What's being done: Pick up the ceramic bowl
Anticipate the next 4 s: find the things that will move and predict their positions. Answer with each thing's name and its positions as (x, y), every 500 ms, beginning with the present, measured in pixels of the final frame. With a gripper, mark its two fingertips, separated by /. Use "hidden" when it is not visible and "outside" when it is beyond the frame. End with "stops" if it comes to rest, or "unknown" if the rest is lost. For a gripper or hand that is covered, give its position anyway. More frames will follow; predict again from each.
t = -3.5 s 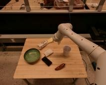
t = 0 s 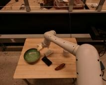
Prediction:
green ceramic bowl: (32, 56) (32, 56) (32, 56) (32, 56) (32, 56) (32, 56) (32, 56) (30, 55) (28, 54)
robot's right gripper: (47, 48)/(38, 51) (44, 50)/(36, 53) (42, 49)/(34, 52) (41, 49)/(33, 53) (41, 50)/(33, 54) (37, 51)/(30, 54) (36, 52)/(31, 54) (35, 53)/(32, 54) (34, 49)/(32, 50)

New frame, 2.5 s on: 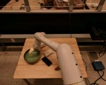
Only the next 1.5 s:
green ceramic bowl: (32, 56) (32, 56) (30, 55) (28, 54)
robot's right gripper: (37, 51)/(30, 54) (36, 52)/(31, 54) (35, 53)/(32, 54) (34, 49)/(32, 50)

